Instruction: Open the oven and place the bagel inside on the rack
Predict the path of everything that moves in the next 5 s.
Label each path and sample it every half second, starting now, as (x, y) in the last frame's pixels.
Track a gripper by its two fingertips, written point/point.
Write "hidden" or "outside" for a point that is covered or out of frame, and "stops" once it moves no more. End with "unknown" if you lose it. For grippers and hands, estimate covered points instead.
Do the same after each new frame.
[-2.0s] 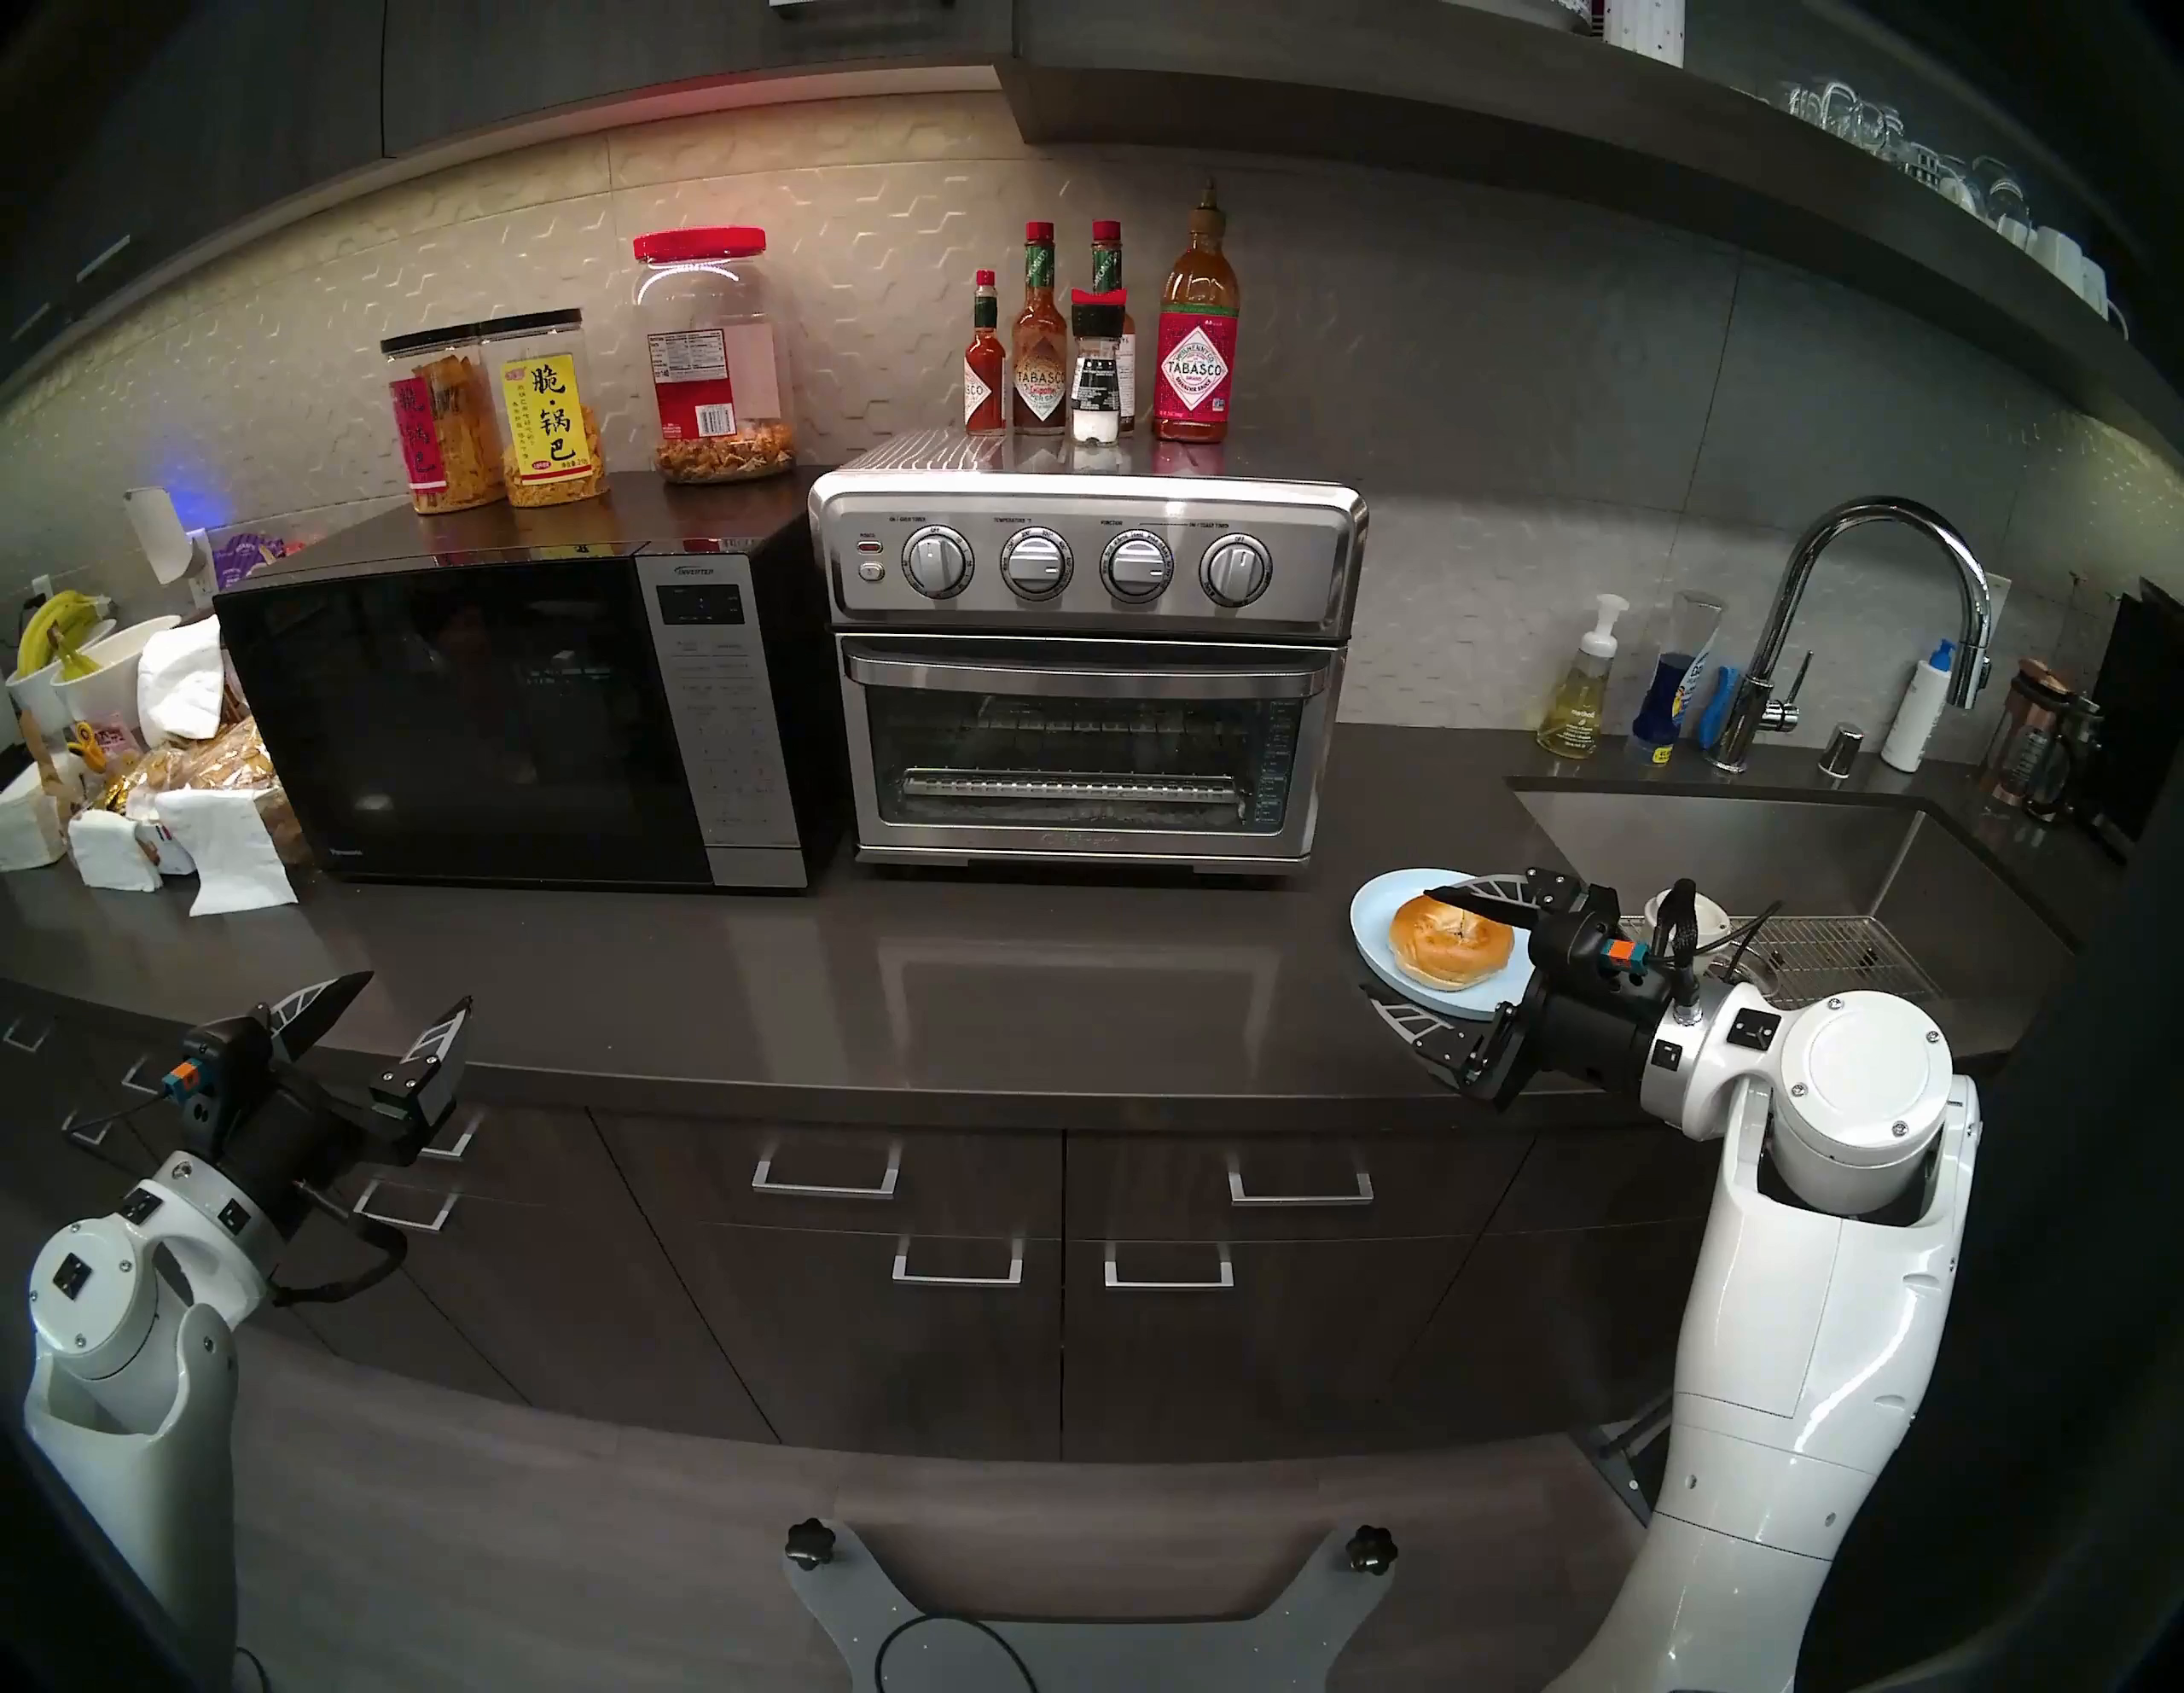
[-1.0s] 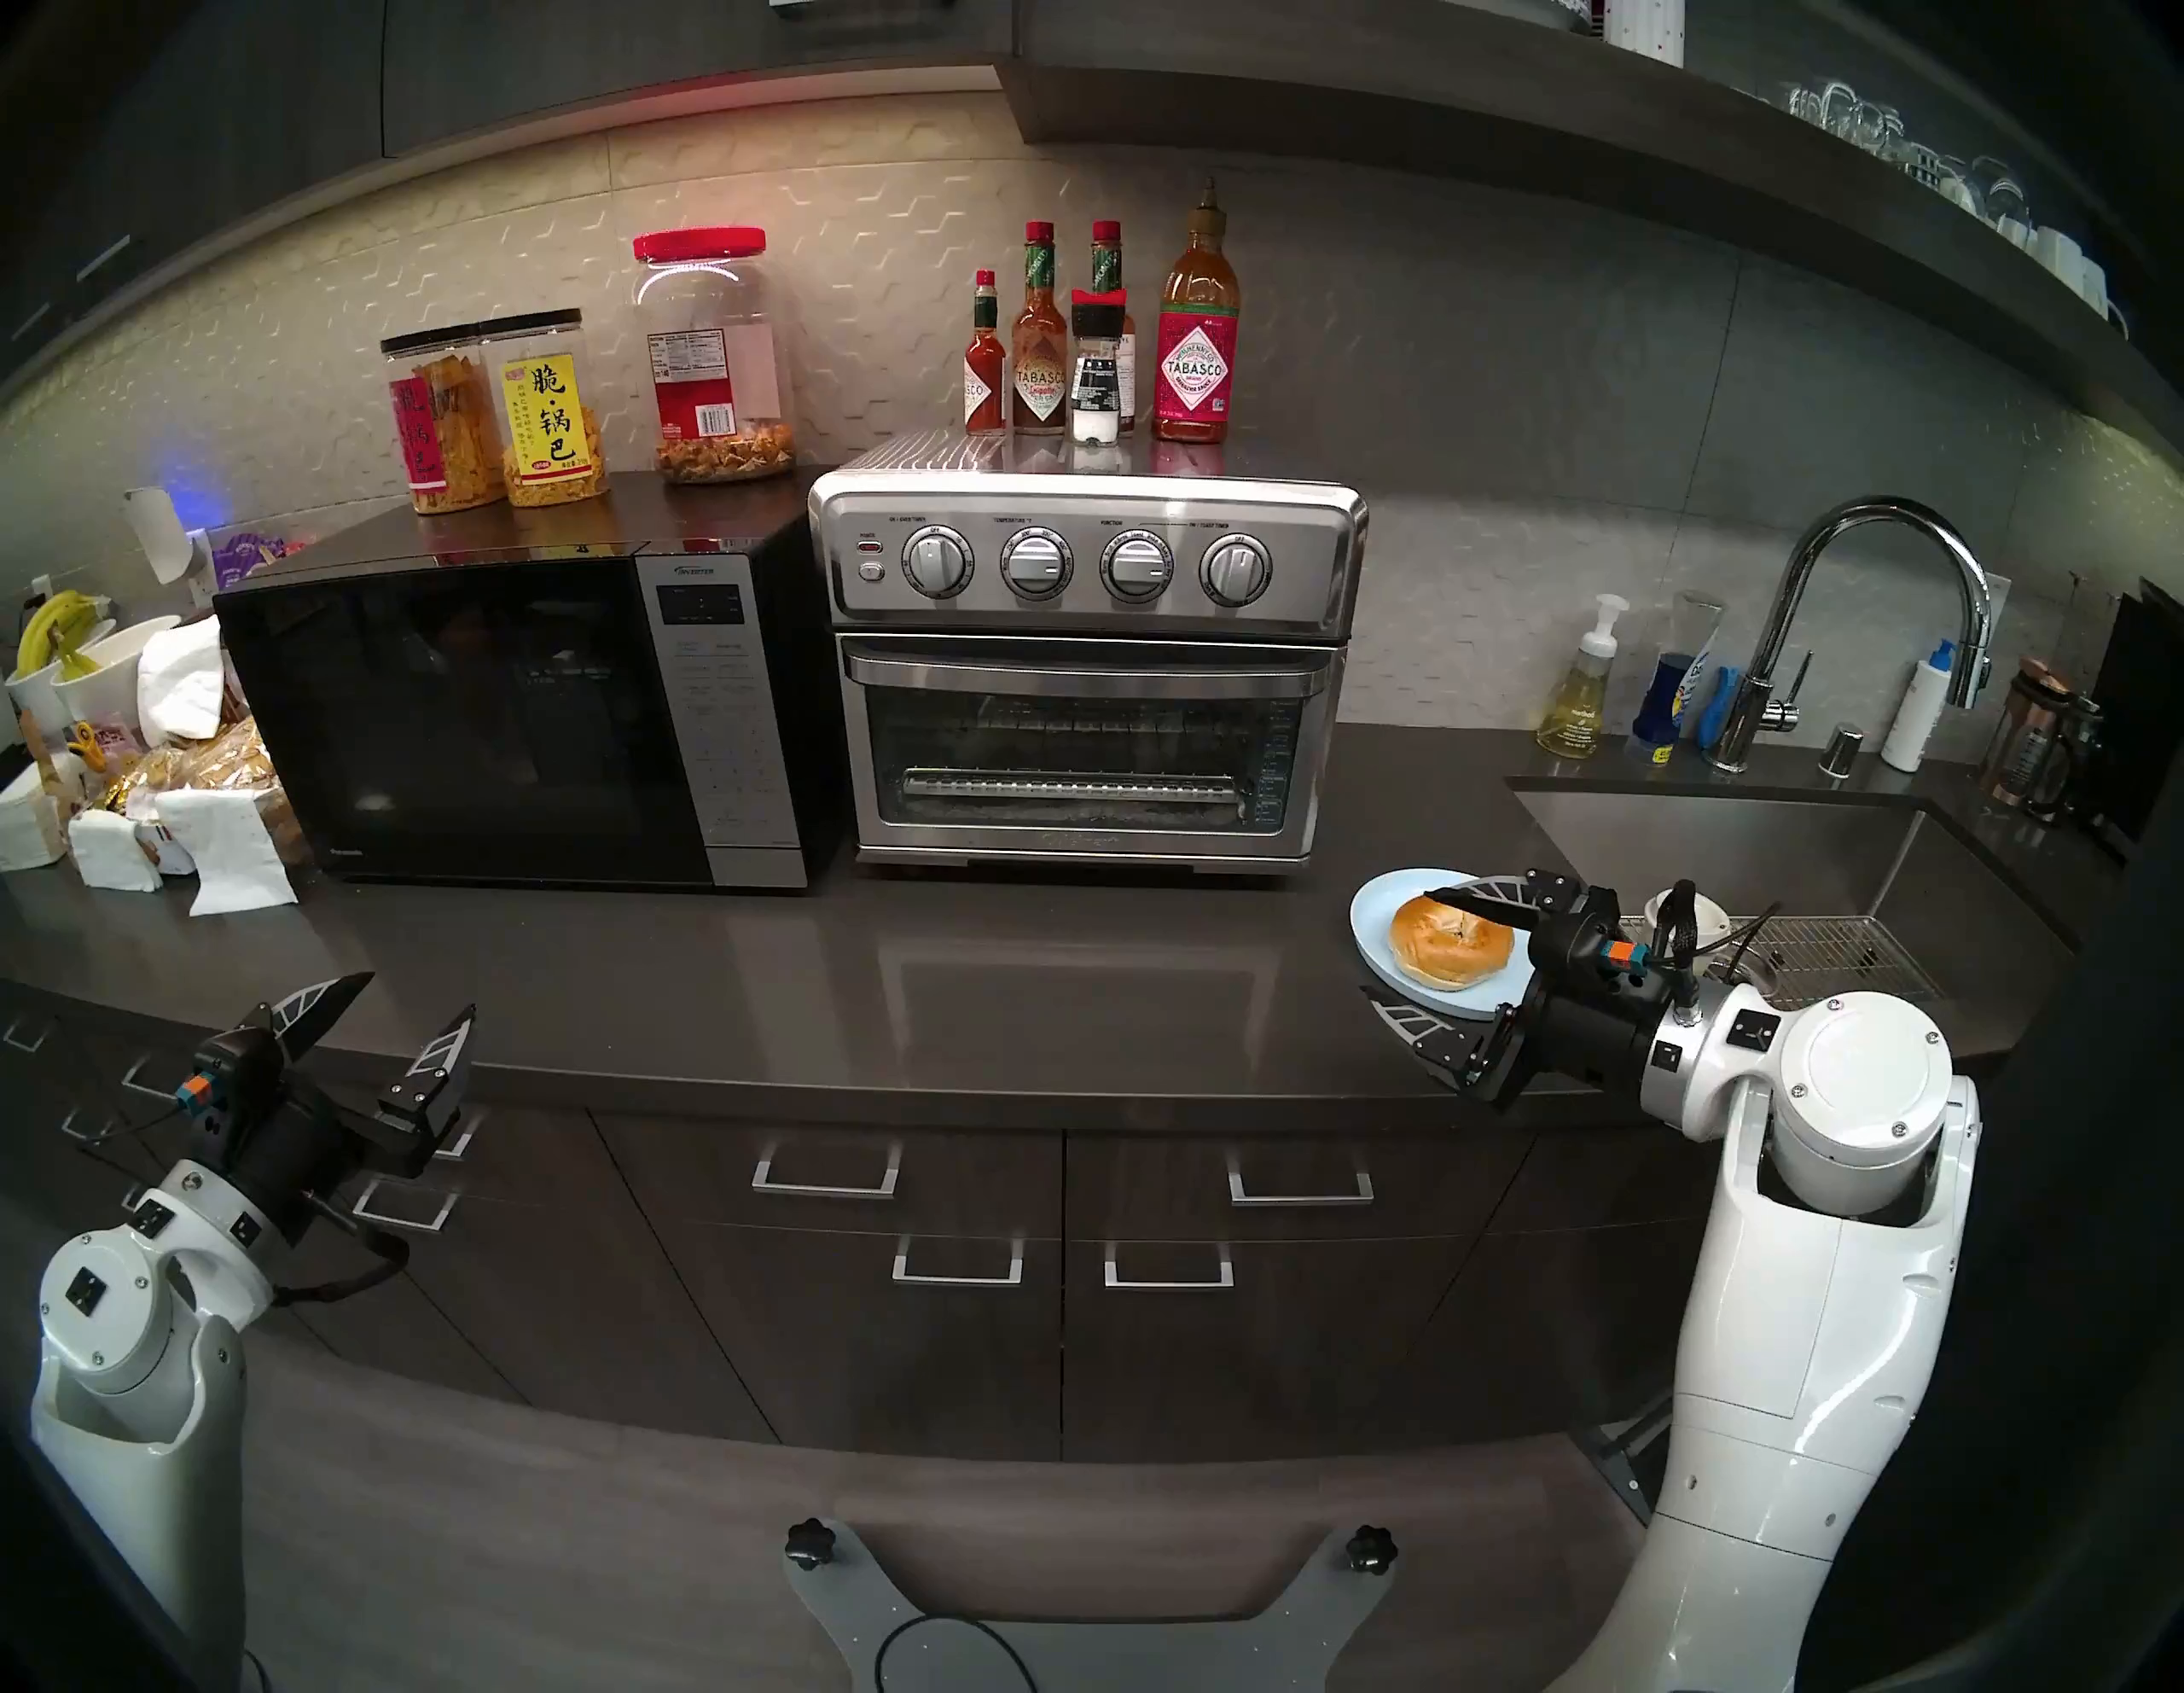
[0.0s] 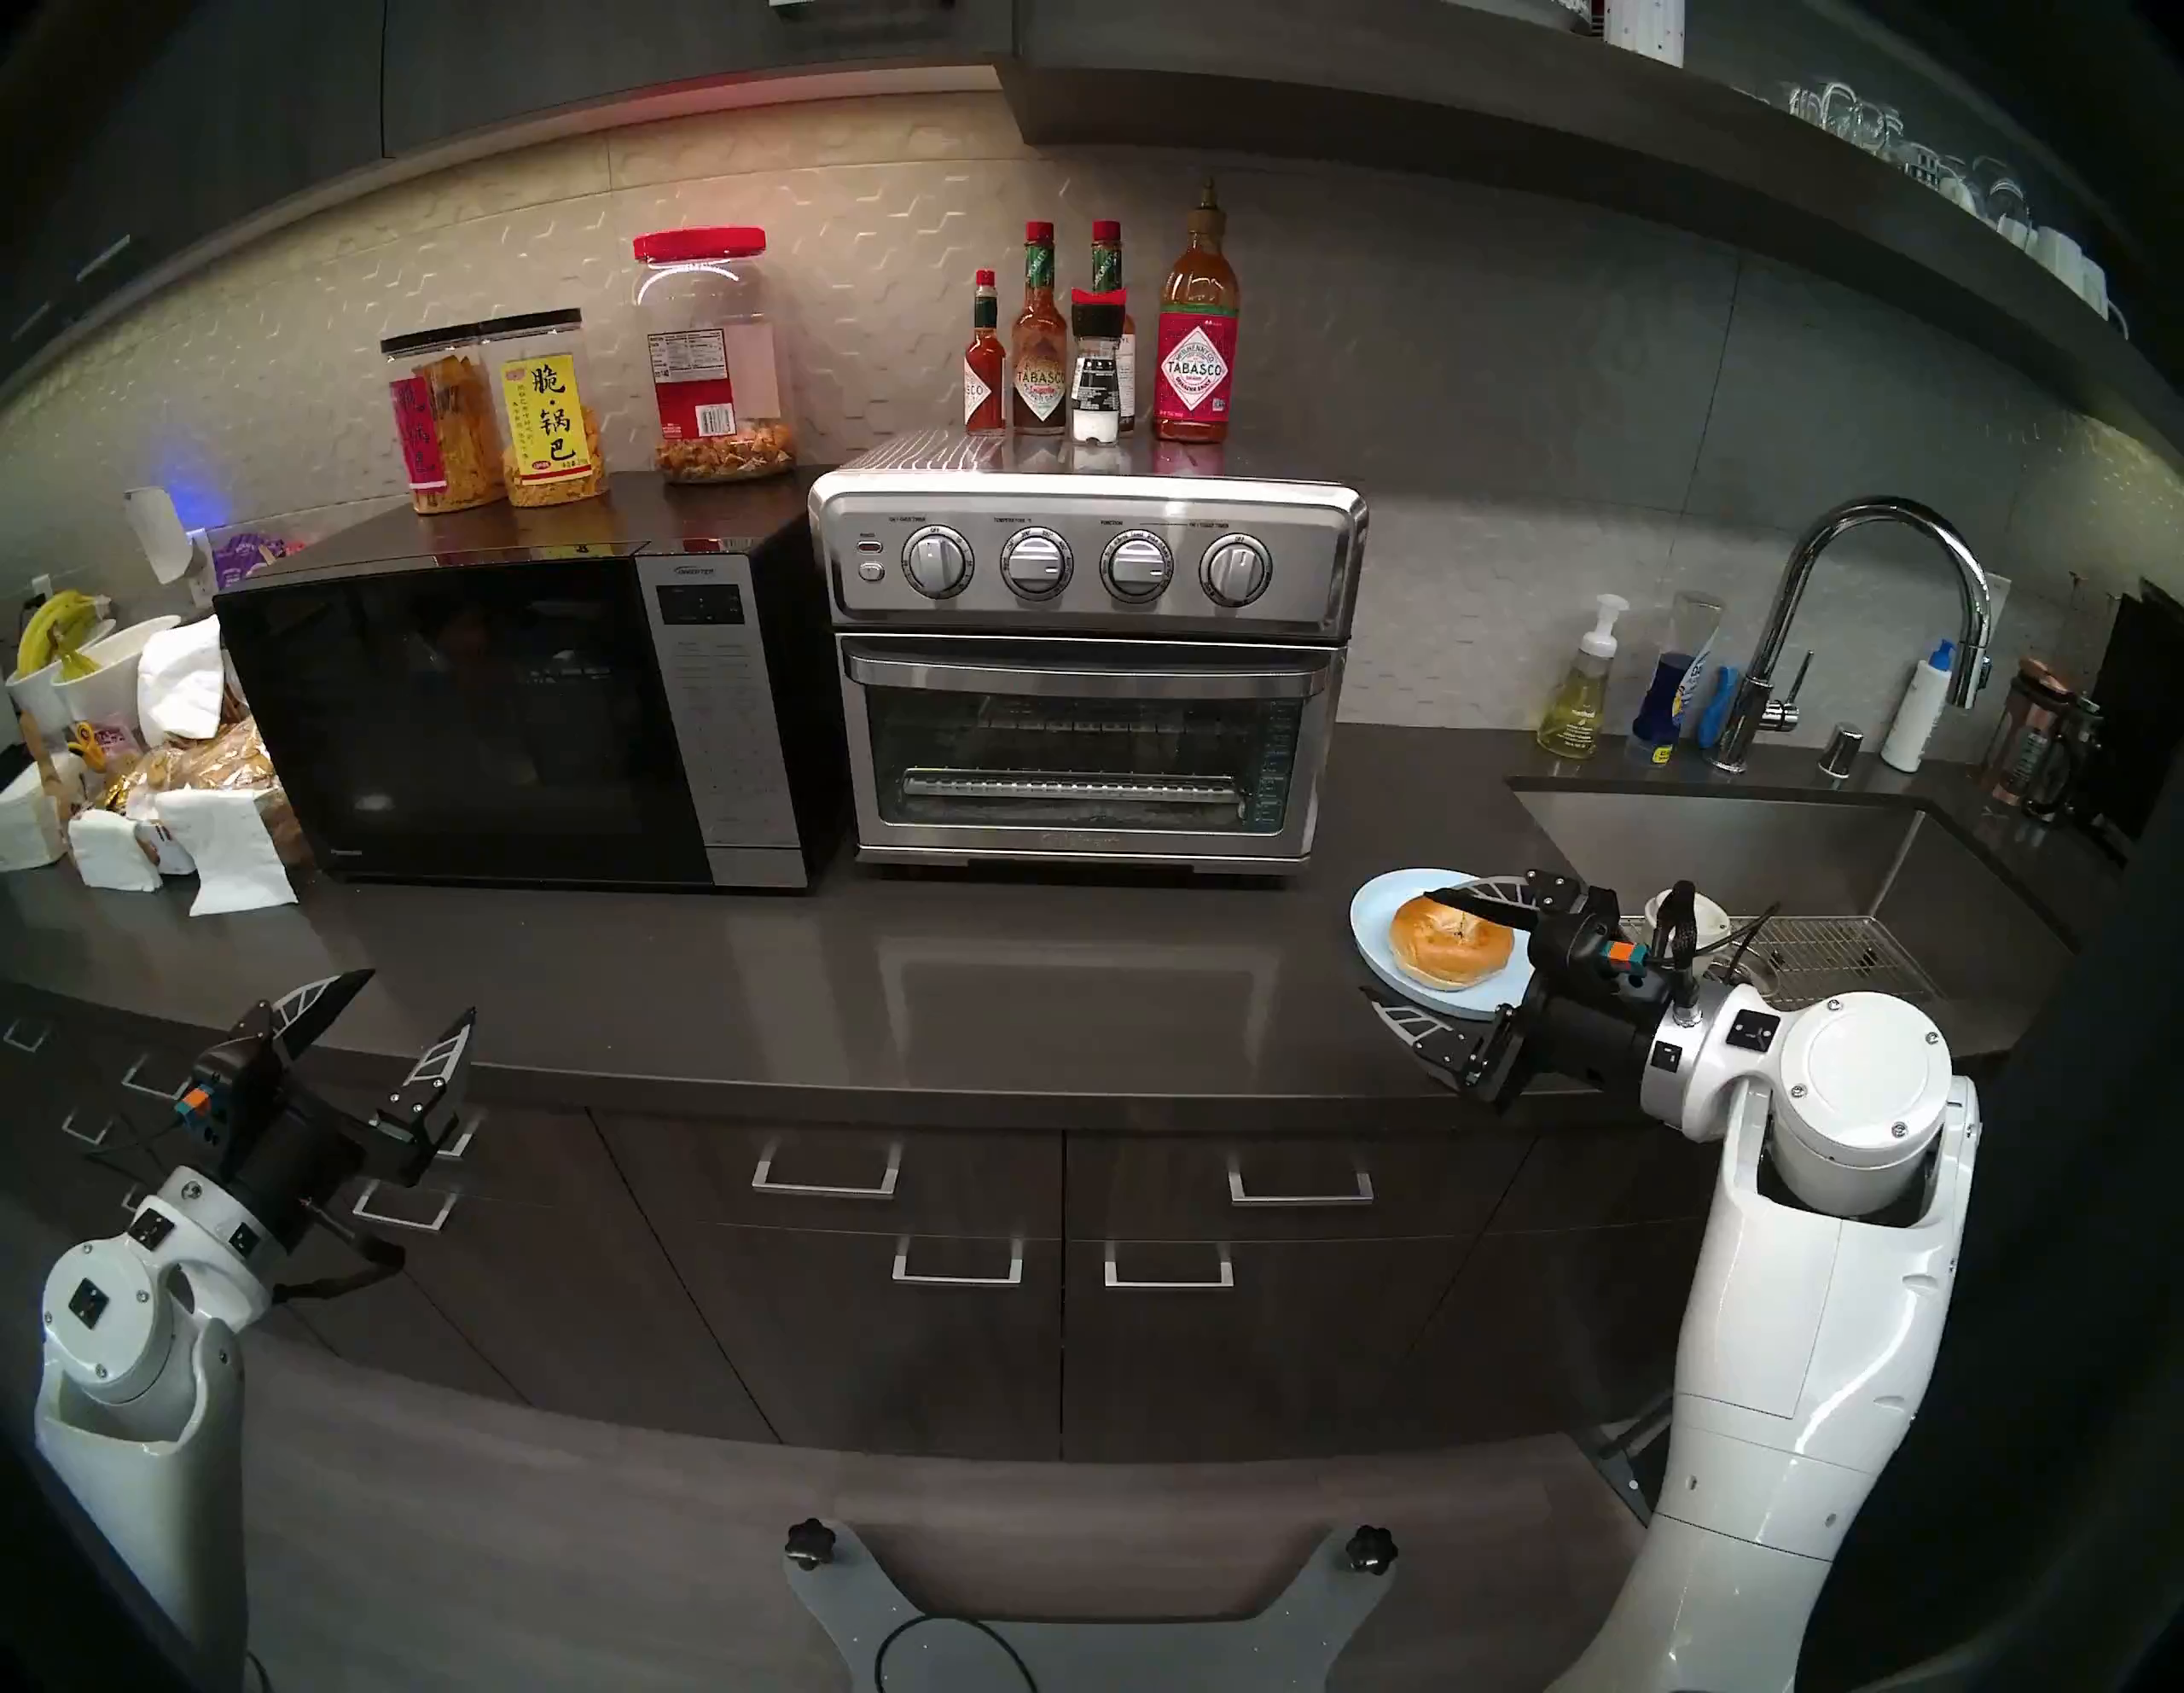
robot's left gripper: (364, 972)/(466, 1010) (283, 925)/(384, 960) (224, 786)/(316, 816) (295, 737)/(384, 772) (417, 652)/(495, 709) (433, 592)/(497, 654) (578, 632)/(631, 698) (681, 584)/(726, 670) (739, 577)/(790, 669) stops

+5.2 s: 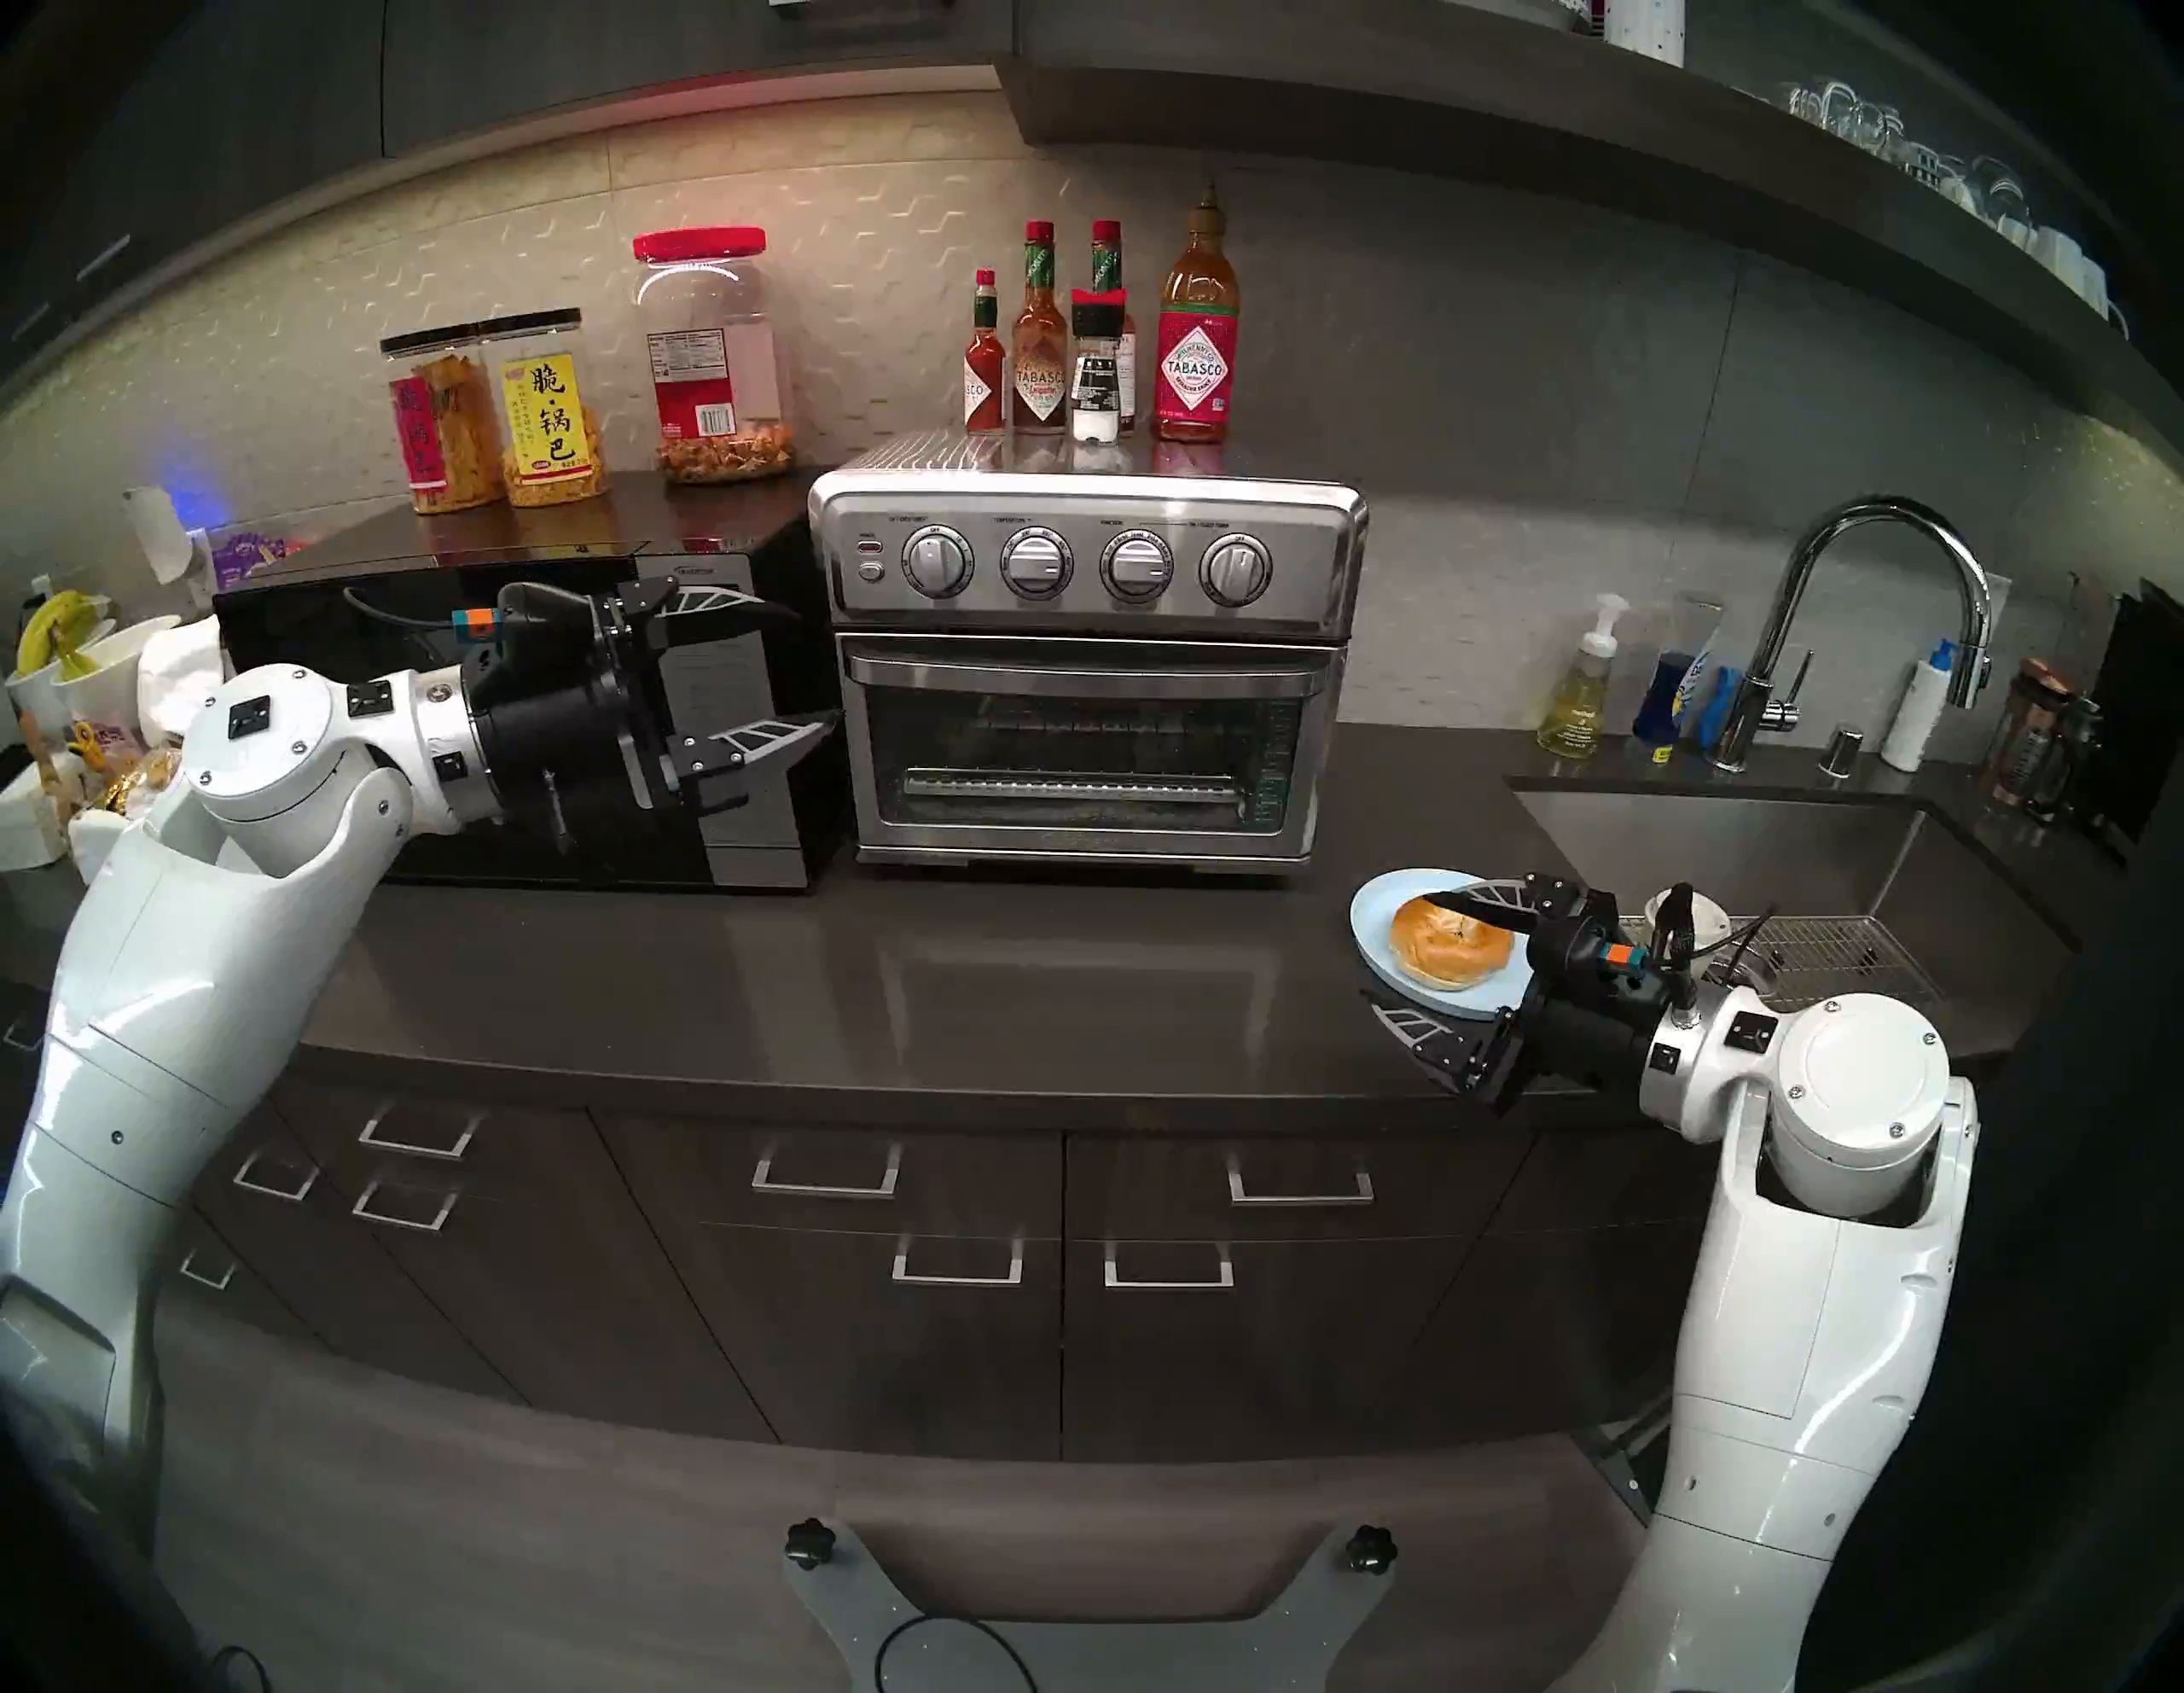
robot's left gripper: (791, 611)/(836, 708) (824, 640)/(865, 738) (836, 643)/(881, 737) (844, 652)/(891, 741) (879, 622)/(924, 715) (916, 620)/(960, 709) (935, 622)/(981, 707) (959, 642)/(1002, 729) (977, 647)/(1013, 735) (986, 662)/(1018, 753) (983, 658)/(1022, 751)

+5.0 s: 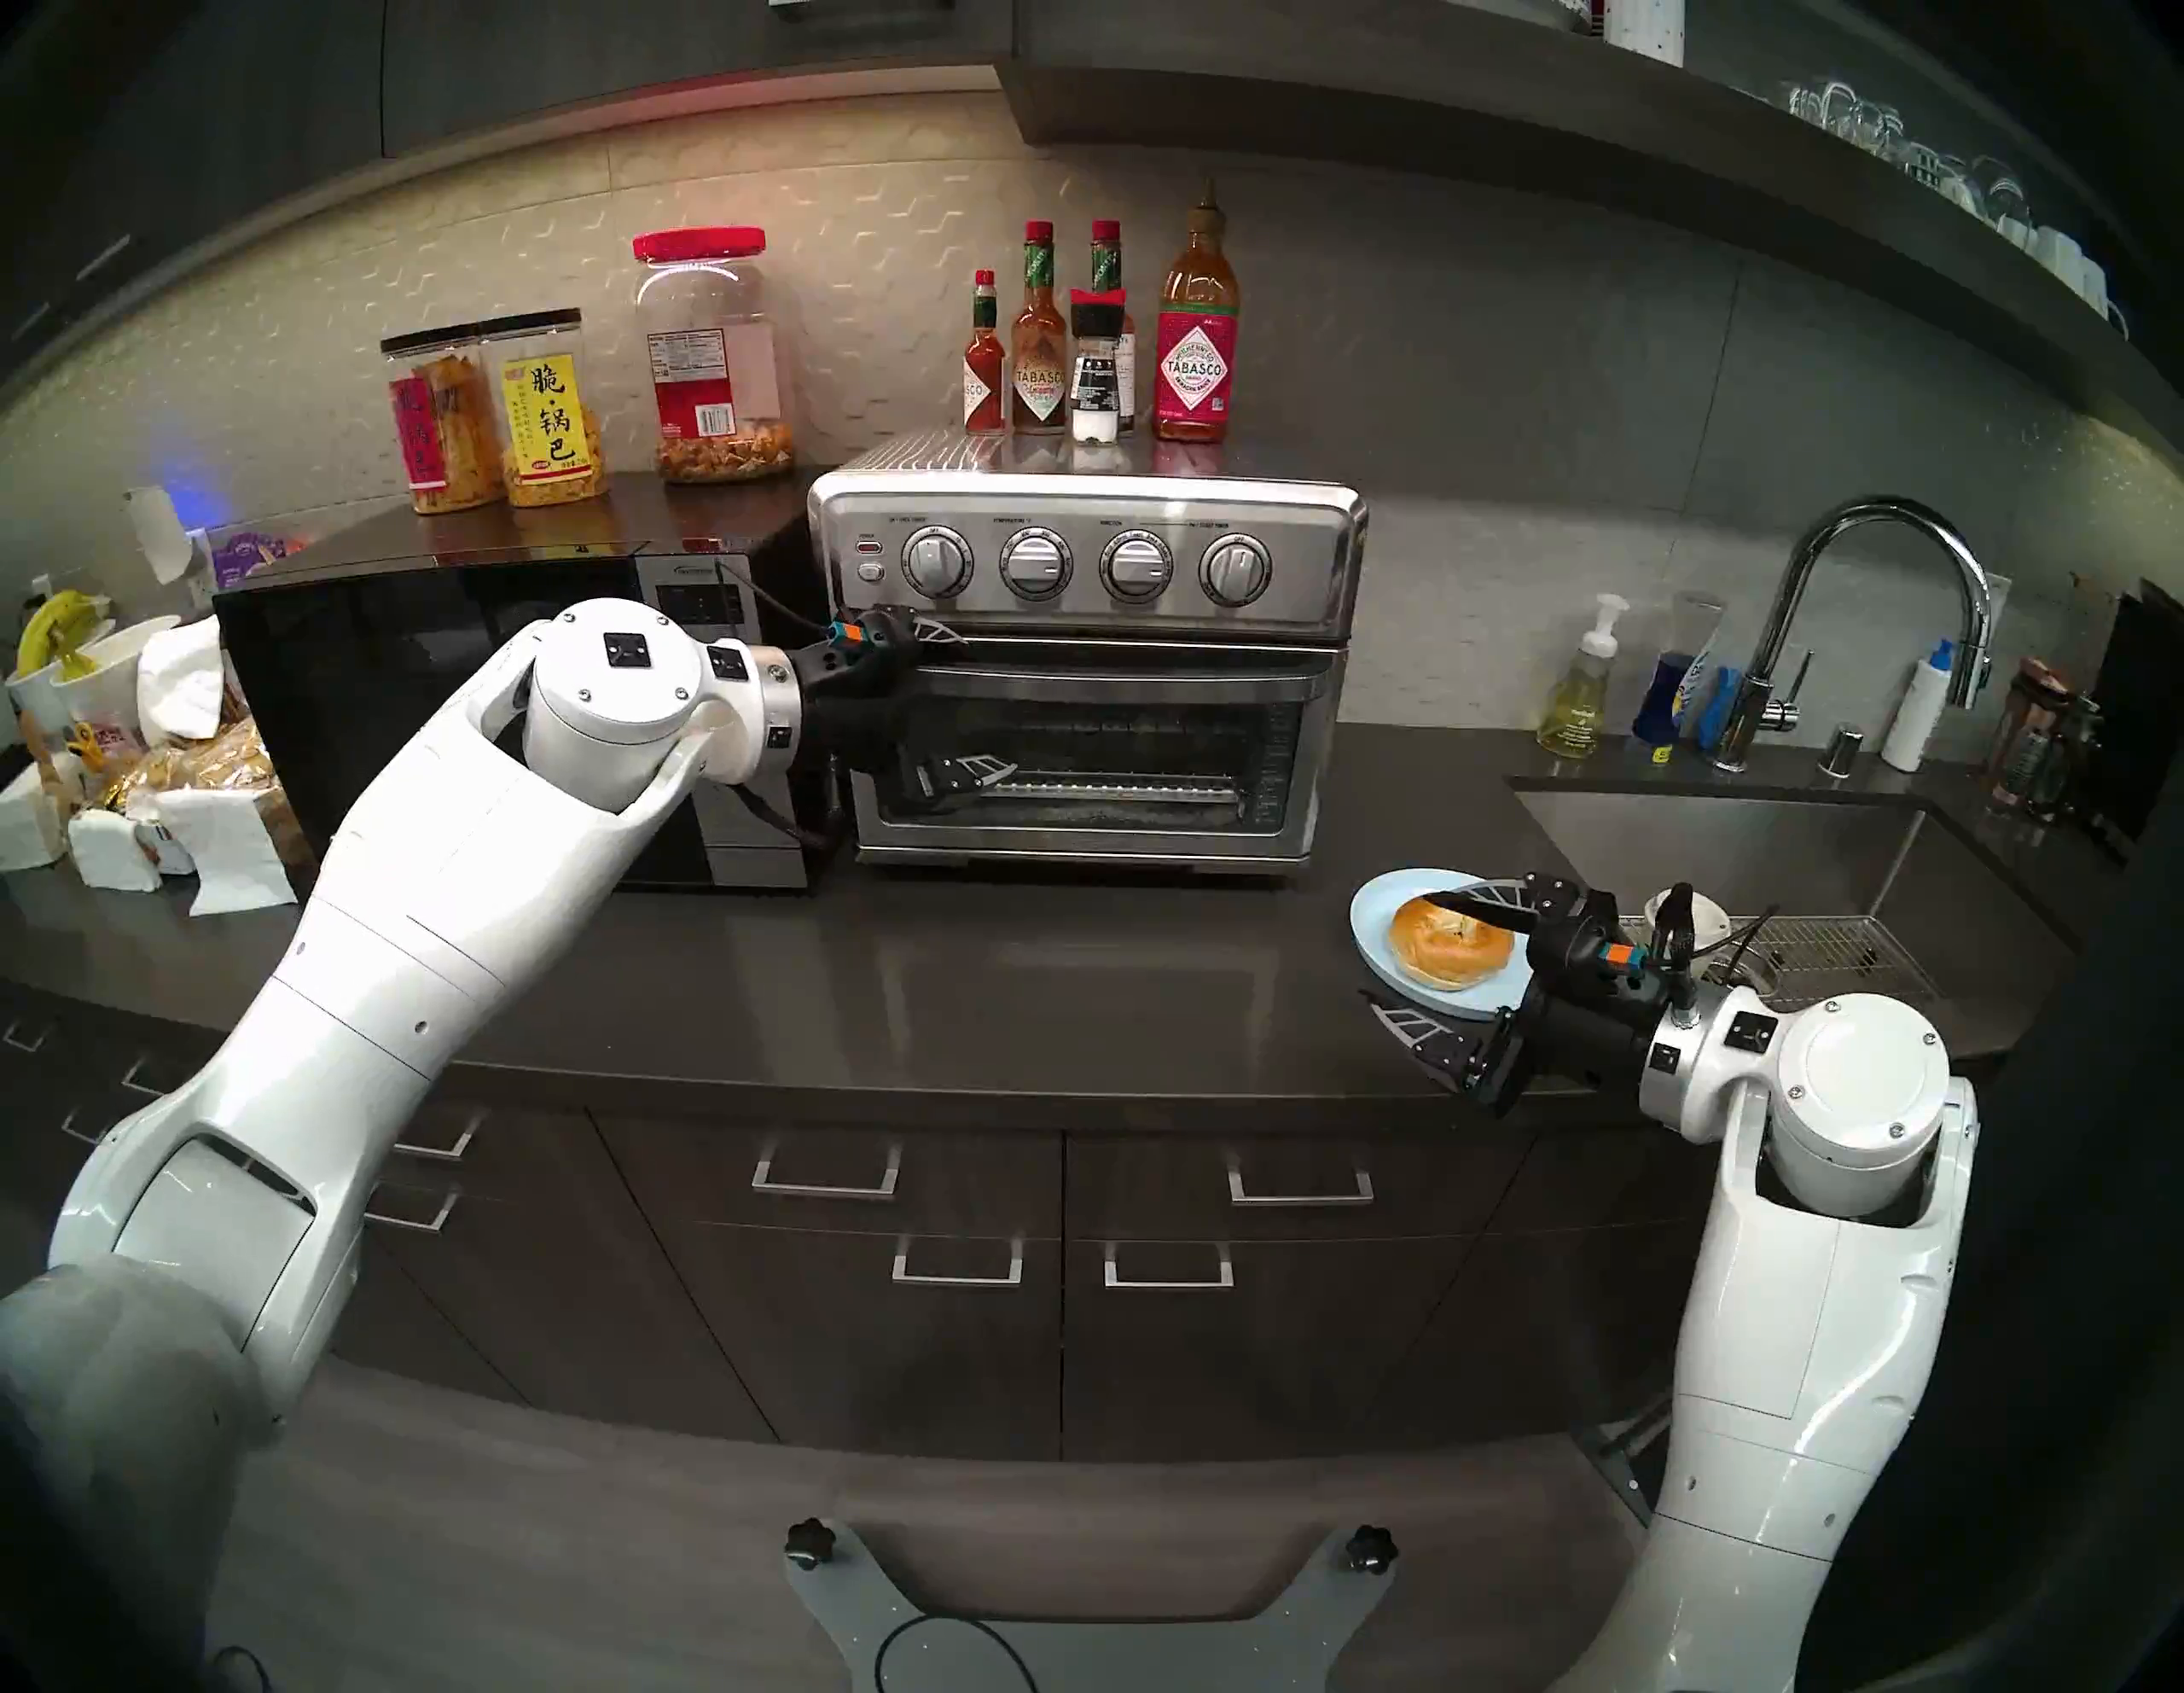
toaster oven door: (1085, 751) (1089, 758) (1089, 763) (1089, 767) (1089, 769) (1089, 772) (1090, 776) (1092, 782) (1095, 821) (1097, 885) (1095, 909)
robot's left gripper: (983, 658)/(1022, 751) (977, 676)/(996, 723) (978, 694)/(993, 740) (977, 706)/(990, 751) (977, 709)/(989, 752) (977, 715)/(990, 758) (978, 722)/(991, 766) (982, 733)/(993, 778) (996, 774)/(1006, 818) (1021, 1015)/(1024, 1045) (1020, 1008)/(1026, 1036)

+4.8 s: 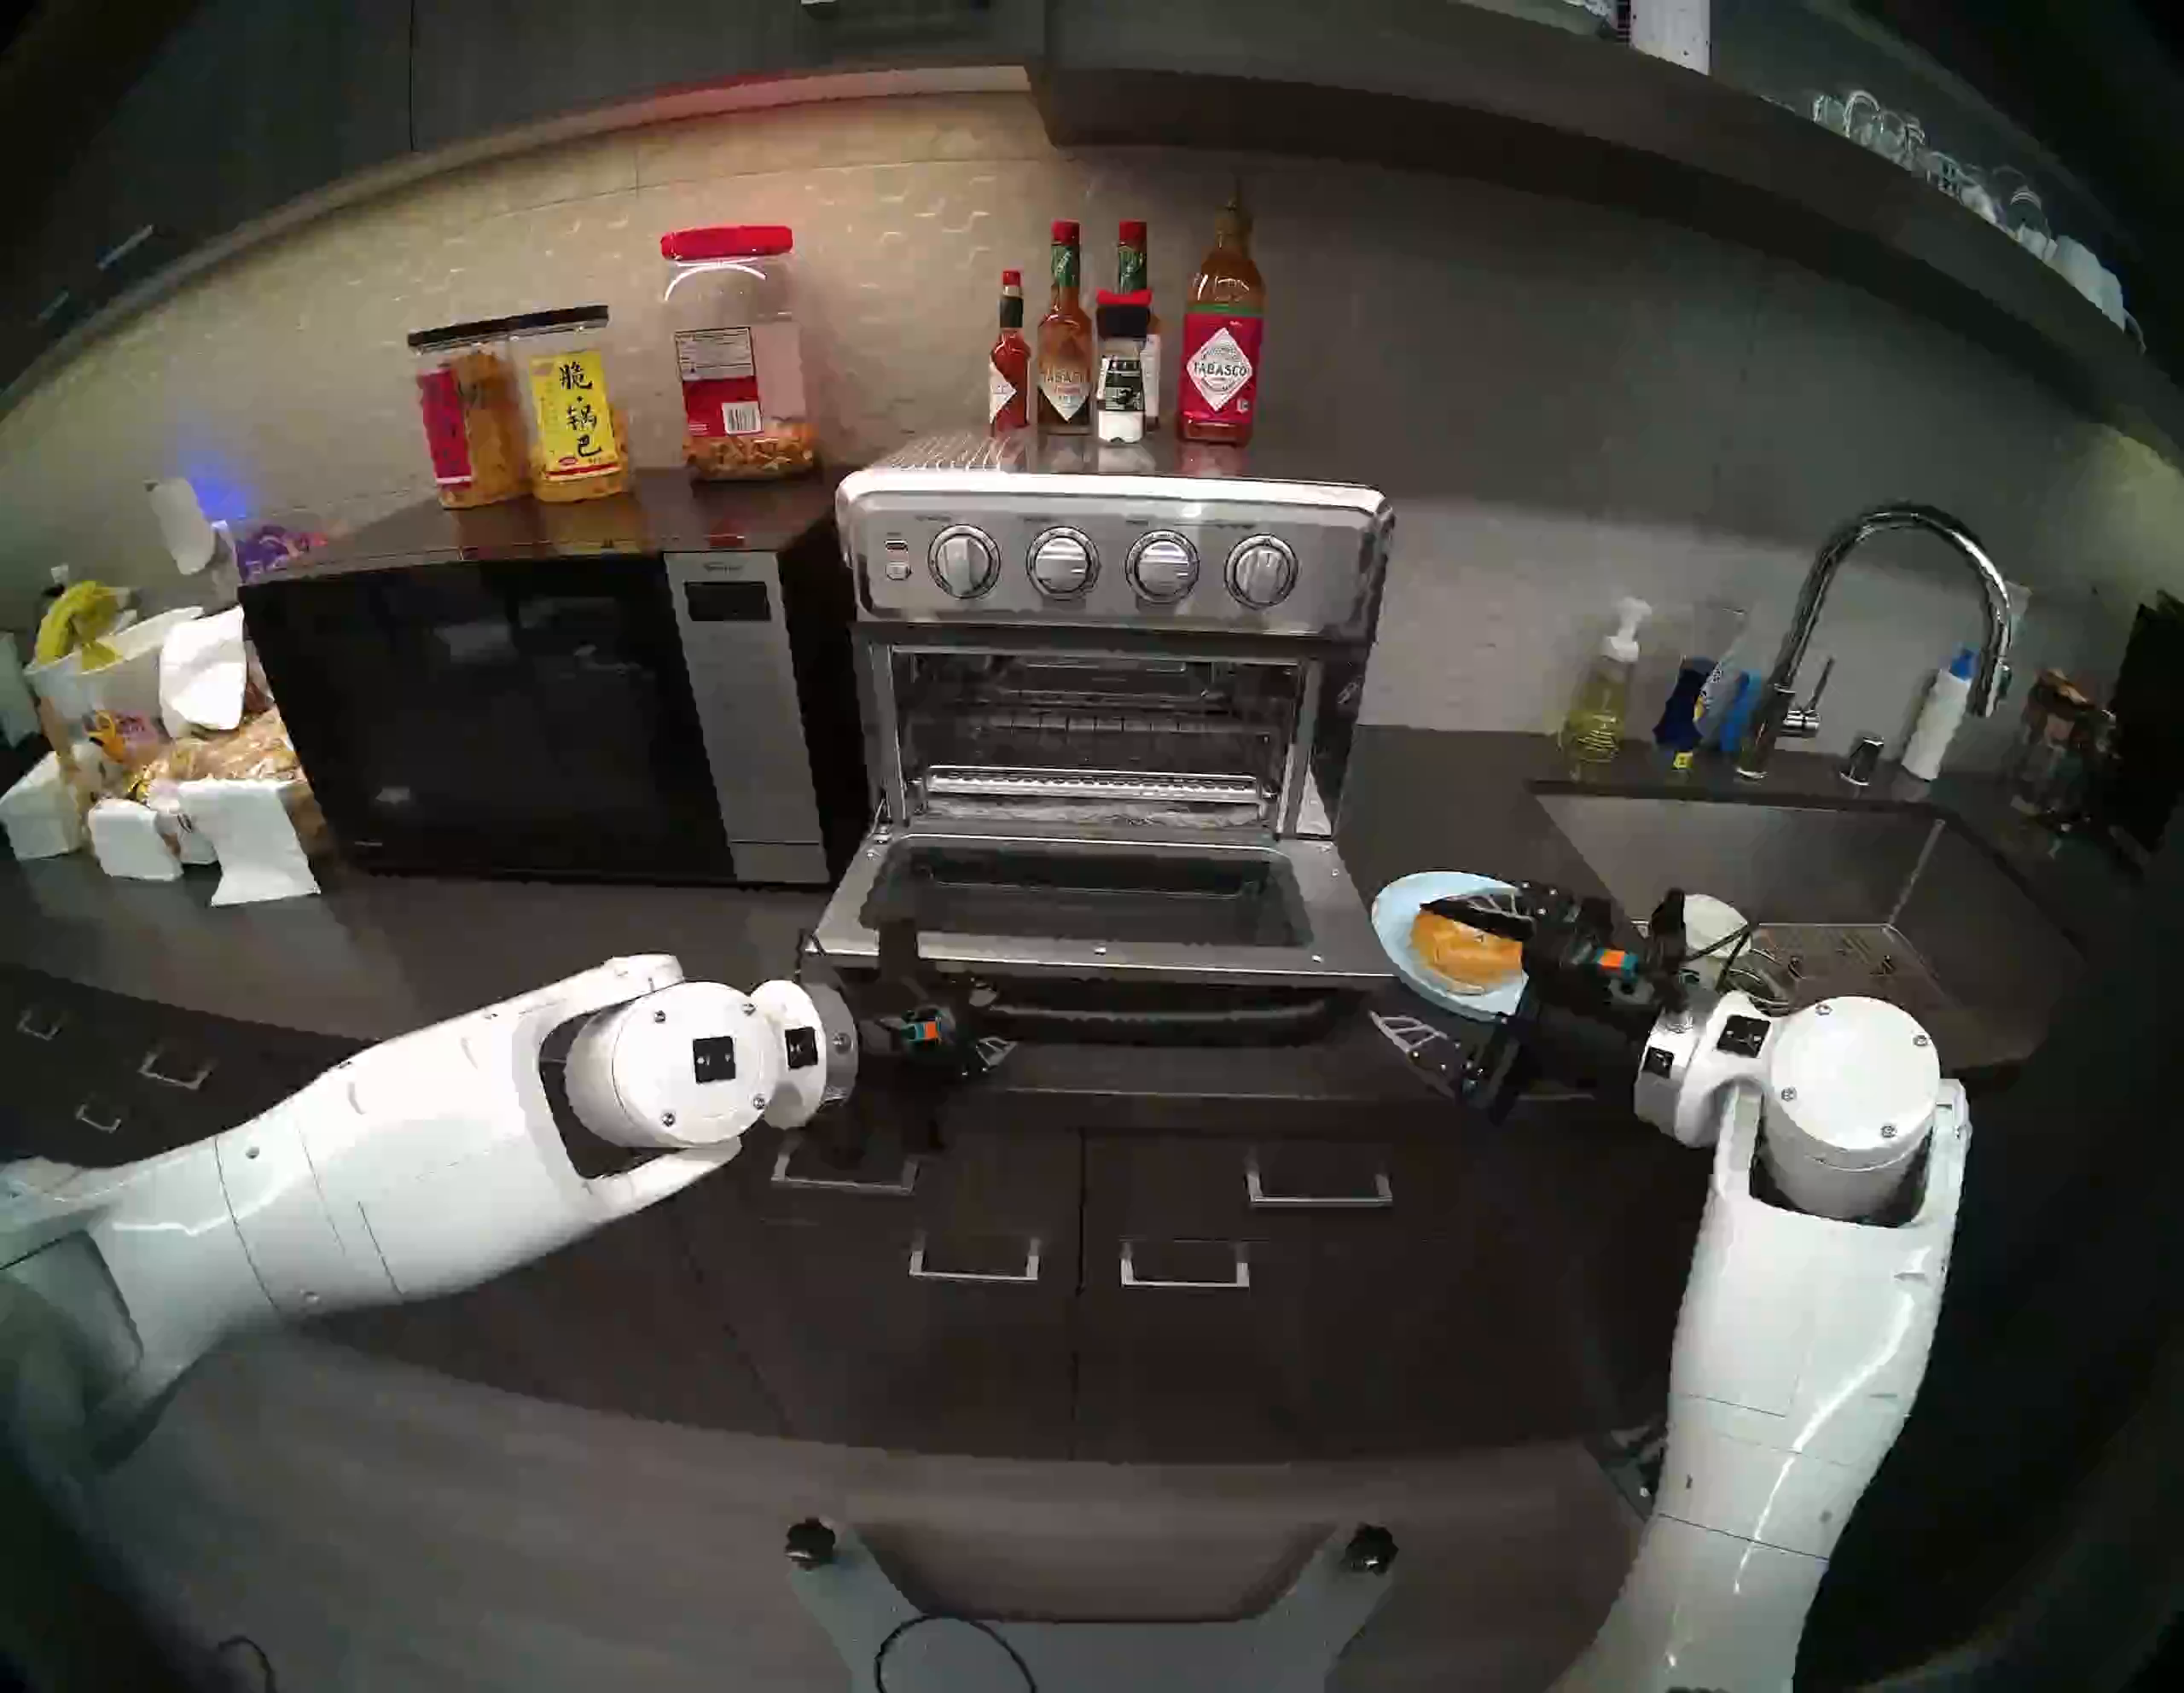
robot's left gripper: (1022, 1005)/(1026, 1034) (1028, 1010)/(1036, 1039) (1106, 1113)/(1150, 1233) (1073, 1070)/(1151, 1176) (1032, 1040)/(1133, 1124) (1014, 1023)/(1133, 1091) (988, 999)/(1121, 1048) (783, 868)/(914, 890) (505, 700)/(641, 716) (309, 596)/(442, 617) (285, 548)/(412, 586)

